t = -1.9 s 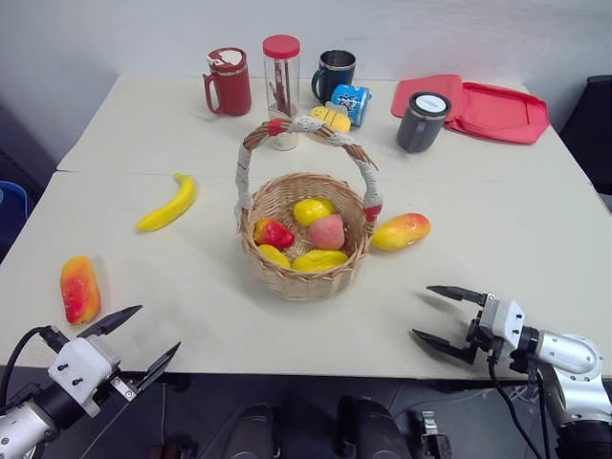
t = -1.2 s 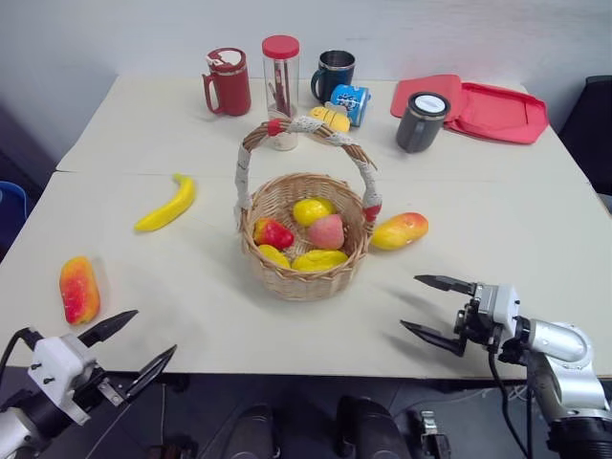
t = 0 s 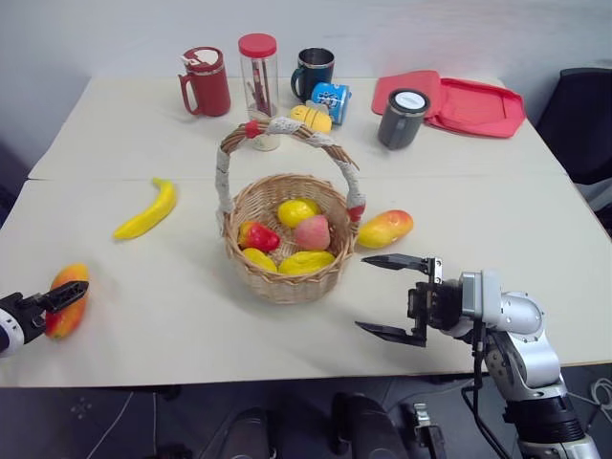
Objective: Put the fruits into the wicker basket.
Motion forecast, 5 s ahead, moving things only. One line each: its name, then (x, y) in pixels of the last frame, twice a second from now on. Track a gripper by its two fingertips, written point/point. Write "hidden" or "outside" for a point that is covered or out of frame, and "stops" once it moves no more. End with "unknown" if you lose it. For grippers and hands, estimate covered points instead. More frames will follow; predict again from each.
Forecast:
red-yellow papaya: (67, 301) (174, 266) (281, 225) (295, 237) stops
yellow banana: (150, 211) hidden (158, 209) (149, 213) (153, 211) (148, 213) (144, 216) (145, 232) (239, 238) (271, 248) (266, 250)
left gripper: (76, 284)/(89, 283) (172, 249)/(190, 266) (270, 209)/(293, 235) (202, 206)/(225, 241) (38, 271)/(64, 292) (103, 213)/(135, 233) (143, 212)/(165, 224) (132, 235)/(154, 253) (225, 242)/(241, 262) (240, 238)/(252, 270) (150, 265)/(173, 310)
right gripper: (361, 259)/(355, 322) (393, 233)/(374, 287) (421, 216)/(393, 261) (408, 226)/(380, 272) (372, 207)/(346, 264) (373, 199)/(344, 256) (404, 188)/(369, 232) (412, 182)/(379, 225) (416, 195)/(386, 235) (443, 215)/(411, 253) (478, 253)/(446, 291)

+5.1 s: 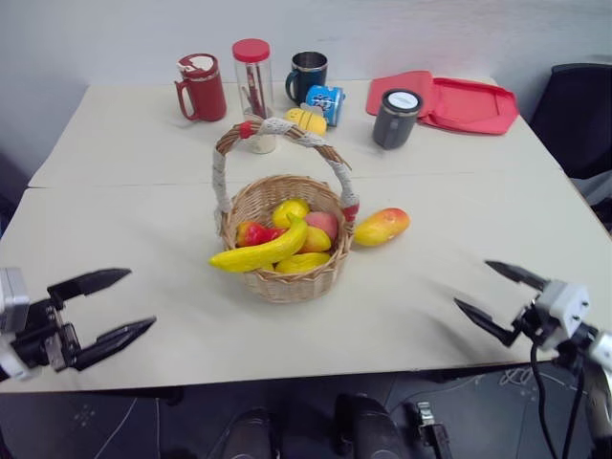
red-yellow papaya: (297, 240) (295, 241) (289, 242) (286, 242) (283, 243) hidden (295, 238) (299, 238) (298, 241) (332, 242) (443, 207)
yellow banana: (265, 251) (262, 252) (254, 254) (251, 255) (247, 256) (251, 251) (254, 238) (253, 239) (251, 240) (284, 228) (411, 177)
yellow-orange mango: (382, 227) (381, 227) (366, 231) (345, 237) (318, 245) (258, 224) (274, 221) (274, 221) (274, 223) (316, 214) (454, 177)
wicker basket: (285, 224) (282, 224) (274, 225) (270, 225) (266, 226) (275, 223) (279, 224) (283, 224) (282, 227) (323, 226) (449, 187)
left gripper: (132, 271)/(157, 318) (159, 254)/(180, 306) (165, 246)/(188, 296) (170, 255)/(190, 303) (174, 269)/(192, 311) (163, 259)/(185, 299) (163, 245)/(187, 284) (141, 264)/(167, 304) (156, 237)/(180, 282) (178, 231)/(201, 280) (202, 231)/(219, 274)
right gripper: (485, 261)/(453, 298) (397, 205)/(396, 247) (366, 214)/(367, 253) (348, 220)/(341, 262) (331, 228)/(317, 277) (266, 206)/(251, 251) (264, 192)/(260, 253) (367, 220)/(366, 270) (334, 183)/(333, 221) (369, 205)/(368, 214) (493, 183)/(487, 189)

